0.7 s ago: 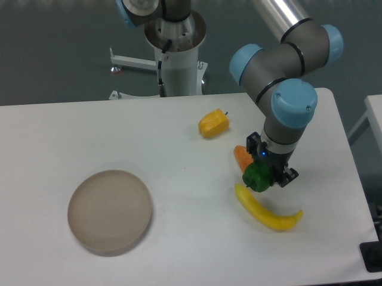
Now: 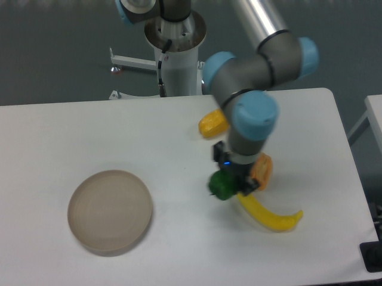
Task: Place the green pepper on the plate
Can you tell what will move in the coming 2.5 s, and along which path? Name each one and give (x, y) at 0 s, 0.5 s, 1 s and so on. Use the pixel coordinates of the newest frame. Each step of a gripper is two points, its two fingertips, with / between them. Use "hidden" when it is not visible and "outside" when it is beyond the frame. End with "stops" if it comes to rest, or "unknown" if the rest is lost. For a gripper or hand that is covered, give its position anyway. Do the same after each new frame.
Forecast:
green pepper: (226, 184) (169, 193) (113, 203) (106, 208) (108, 211) (109, 213)
robot gripper: (218, 174)/(239, 193) (162, 184)/(181, 202) (106, 195)/(123, 212) (139, 188)/(160, 208) (192, 177)/(217, 200) (245, 166)/(274, 191)

